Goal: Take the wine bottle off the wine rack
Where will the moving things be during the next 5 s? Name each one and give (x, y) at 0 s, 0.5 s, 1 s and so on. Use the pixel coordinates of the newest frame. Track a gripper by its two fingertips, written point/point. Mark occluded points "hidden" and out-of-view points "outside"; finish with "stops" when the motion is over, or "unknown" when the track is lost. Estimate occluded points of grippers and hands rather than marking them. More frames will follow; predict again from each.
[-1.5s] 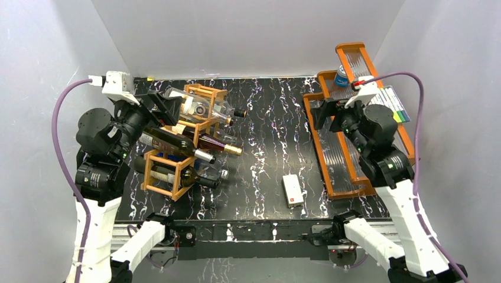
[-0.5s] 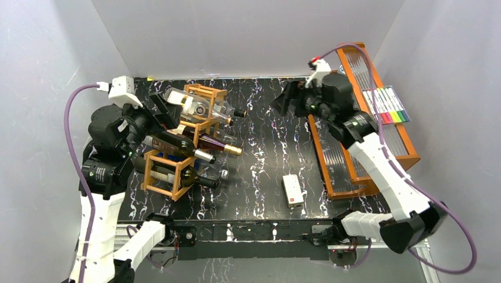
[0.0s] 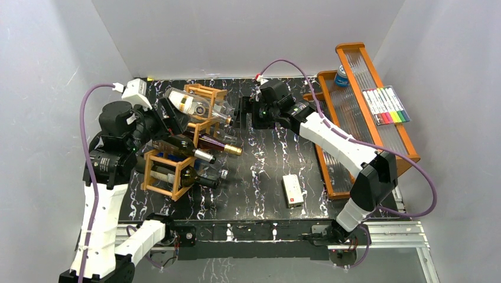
green wine bottle with silver neck: (172, 145) (172, 145) (172, 145) (172, 145) (172, 145) (172, 144) (172, 143) (172, 141) (173, 129) (204, 85) (240, 89)
robot's left gripper: (165, 121)/(189, 116) (171, 120)/(193, 115) (169, 120)/(192, 113) (170, 120)/(192, 113) (169, 120)/(192, 114) (169, 120)/(191, 114) (168, 119)/(190, 113) (164, 111)/(187, 105) (156, 101)/(179, 95) (156, 103)/(179, 98) (180, 104)/(200, 100)
robot's right gripper: (234, 126)/(254, 126) (229, 133)/(245, 130) (213, 149)/(223, 142) (198, 166)/(207, 161) (193, 163)/(200, 159) (192, 160)/(195, 159) (191, 159)/(194, 158) (192, 154)/(195, 154) (197, 137)/(199, 138) (234, 99)/(235, 101) (285, 104)/(288, 108)

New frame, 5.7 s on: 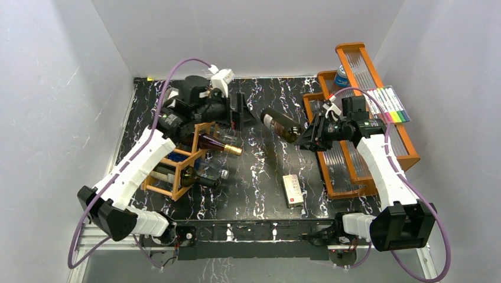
green wine bottle with silver neck: (286, 127) (283, 150) (279, 155) (277, 155) (273, 158) (268, 161) (266, 162) (265, 163) (268, 158) (282, 126) (288, 101)
robot's left gripper: (242, 119)/(260, 123) (260, 145)/(270, 168) (281, 146)/(282, 173) (287, 146)/(288, 170) (286, 147)/(288, 166) (275, 149)/(283, 167) (273, 147)/(284, 163) (272, 147)/(284, 162) (270, 148)/(283, 163) (261, 137)/(280, 155) (240, 131)/(263, 145)
robot's right gripper: (295, 143)/(300, 146) (300, 157)/(306, 160) (295, 165)/(302, 167) (291, 167)/(298, 168) (291, 166)/(297, 167) (285, 147)/(301, 149) (287, 129)/(305, 132) (280, 141)/(292, 143) (279, 145)/(285, 146) (285, 122)/(292, 122) (289, 88)/(297, 87)

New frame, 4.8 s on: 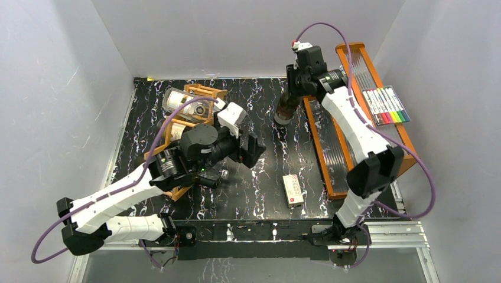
green wine bottle with silver neck: (287, 105) (290, 96) (293, 94) stops
robot's left gripper: (243, 132)/(265, 147) (228, 129)/(253, 142) (224, 125)/(249, 138) (221, 125)/(247, 137) (220, 129)/(246, 139) (224, 134)/(249, 144) (216, 128)/(240, 134) (194, 110)/(219, 110) (190, 119)/(214, 119) stops
robot's right gripper: (289, 91)/(297, 91) (289, 81)/(296, 80) (294, 76)/(302, 76) (291, 75)/(304, 74) (289, 73)/(311, 72) (285, 101)/(307, 101) (270, 118)/(286, 120) (237, 128)/(248, 131) (223, 125)/(231, 128) (215, 119)/(219, 121) (211, 120)/(214, 123)

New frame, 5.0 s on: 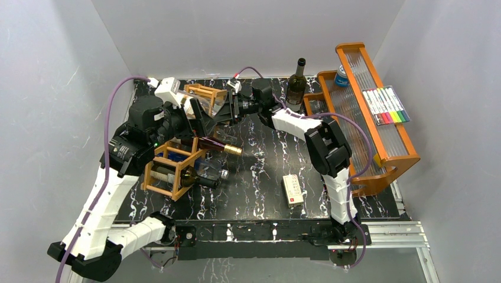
clear glass bottle with white label: (194, 106) (194, 106) (194, 106) (194, 105) (195, 104) (196, 103) (227, 106) (274, 114) (278, 146) (274, 151) (272, 153)
robot's left gripper: (192, 122)/(215, 121) (192, 122)/(215, 121) (191, 122)/(214, 121) (191, 122)/(214, 120) (191, 122)/(214, 120) (189, 120)/(212, 119) (187, 116)/(211, 116) (191, 112)/(215, 116) (227, 109)/(244, 117) (274, 139)/(280, 165) (284, 141)/(285, 166)
robot's right gripper: (212, 120)/(215, 123) (211, 121)/(213, 123) (211, 119)/(212, 121) (212, 119)/(213, 122) (213, 118)/(215, 122) (215, 117)/(216, 121) (226, 110)/(227, 114) (273, 112)/(274, 117) (290, 142)/(295, 148) (295, 153)/(301, 158) (287, 160)/(294, 163)

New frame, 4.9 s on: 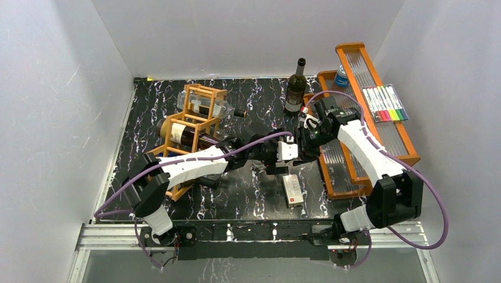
clear glass bottle with white label: (273, 153) (269, 154) (264, 156) (263, 157) (269, 153) (277, 145) (295, 128) (299, 117) stops
robot's left gripper: (286, 143)/(287, 167) (285, 146)/(289, 166) (272, 142)/(282, 159) (267, 140)/(280, 155) (262, 142)/(277, 159) (259, 133)/(276, 151) (220, 112)/(242, 122) (196, 107)/(221, 112) (181, 109)/(207, 112) (199, 111)/(222, 117) (198, 115)/(221, 121)
robot's right gripper: (285, 161)/(292, 163) (282, 158)/(292, 162) (273, 140)/(287, 142) (269, 139)/(283, 136) (267, 142)/(274, 140) (282, 124)/(290, 123) (300, 105)/(308, 105) (301, 95)/(309, 95) (300, 94)/(308, 94) (293, 91)/(314, 91) (265, 123)/(283, 121)

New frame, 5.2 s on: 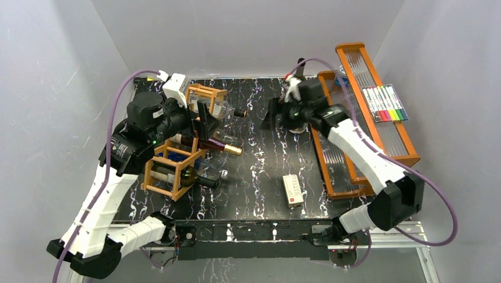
green wine bottle with black neck: (171, 173) (171, 173) (171, 173) (171, 173) (172, 173) (178, 174) (192, 178) (207, 181) (220, 180) (235, 172) (240, 168)
robot's left gripper: (198, 115)/(221, 121) (186, 117)/(211, 120) (170, 118)/(196, 120) (171, 120)/(197, 121) (171, 121)/(197, 122) (172, 122)/(199, 124) (174, 123)/(200, 124) (176, 122)/(202, 123) (178, 121)/(204, 123) (211, 117)/(229, 130) (240, 137)/(241, 167)
robot's right gripper: (261, 127)/(279, 125) (223, 160)/(238, 154) (204, 185)/(215, 177) (195, 190)/(202, 186) (197, 189)/(200, 186) (205, 191)/(208, 188) (224, 192)/(227, 189) (237, 194)/(239, 192) (251, 194)/(253, 193) (266, 187)/(268, 186) (263, 177)/(264, 177)

